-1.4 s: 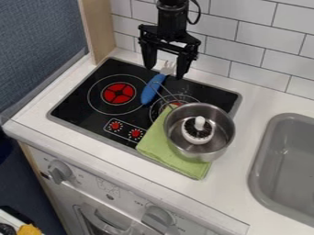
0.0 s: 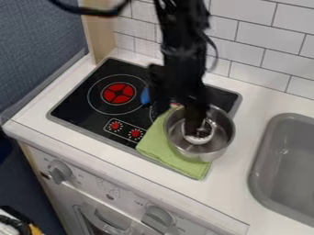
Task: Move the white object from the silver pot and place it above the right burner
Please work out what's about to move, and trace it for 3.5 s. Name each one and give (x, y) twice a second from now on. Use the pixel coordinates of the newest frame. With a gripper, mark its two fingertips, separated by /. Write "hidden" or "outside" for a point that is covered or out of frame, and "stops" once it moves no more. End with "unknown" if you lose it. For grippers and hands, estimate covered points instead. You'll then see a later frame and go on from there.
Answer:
white toy mushroom: (198, 130) (200, 130) (201, 130) (202, 121) (206, 105) (206, 88) (204, 88) (201, 92)
black robot gripper: (161, 117)/(191, 133) (181, 126)/(209, 142) (192, 130)/(213, 141) (194, 120)/(208, 125) (197, 104)/(211, 108) (199, 88)/(211, 92) (197, 89)/(212, 94) (194, 94)/(212, 99)

